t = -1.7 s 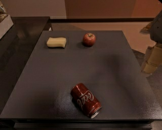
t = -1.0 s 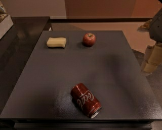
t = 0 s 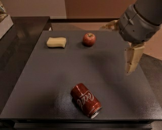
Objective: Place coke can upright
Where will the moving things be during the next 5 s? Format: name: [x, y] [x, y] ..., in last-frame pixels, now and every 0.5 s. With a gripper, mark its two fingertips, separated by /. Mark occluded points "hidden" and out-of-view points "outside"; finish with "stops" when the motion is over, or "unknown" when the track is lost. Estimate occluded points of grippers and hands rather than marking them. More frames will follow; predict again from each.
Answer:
robot gripper: [100, 29]/[128, 74] [85, 37]/[121, 76] [75, 45]/[117, 77] [69, 51]/[116, 78] [68, 52]/[115, 77] [65, 57]/[117, 76] [62, 70]/[117, 76] [61, 85]/[116, 79] [63, 97]/[117, 84] [66, 107]/[117, 88] [69, 115]/[117, 91]

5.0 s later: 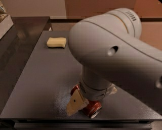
red coke can: [86, 100] [87, 100] [88, 100] [87, 97] [85, 89] [84, 82] [82, 76] [81, 72] [83, 69] [85, 66] [89, 62]
robot gripper: [69, 115]/[117, 91] [73, 114]/[112, 94] [78, 113]/[107, 97] [79, 108]/[102, 98] [73, 96]/[97, 93] [71, 86]/[93, 90] [69, 75]/[89, 87] [68, 69]/[86, 85] [69, 66]/[84, 83] [72, 63]/[84, 80] [77, 59]/[87, 75]

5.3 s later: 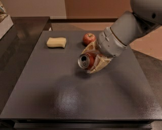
red coke can: [92, 59] [95, 57] [98, 55] [98, 54] [98, 52] [95, 52] [90, 53] [85, 55] [82, 57] [78, 61] [76, 63]
robot gripper: [81, 56]/[88, 72] [85, 52]/[90, 68] [89, 48]/[92, 64] [90, 47]/[91, 61] [90, 45]/[91, 57] [88, 45]/[88, 55] [84, 45]/[82, 54] [80, 47]/[77, 56] [77, 50]/[74, 58] [75, 53]/[70, 62] [72, 55]/[67, 64]

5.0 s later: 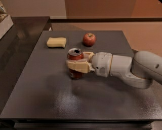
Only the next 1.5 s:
red coke can: [76, 63] [74, 66] [72, 68] [71, 69]
robot gripper: [72, 55]/[67, 64] [70, 57]/[65, 67] [69, 59]/[63, 69] [67, 60]/[60, 71]

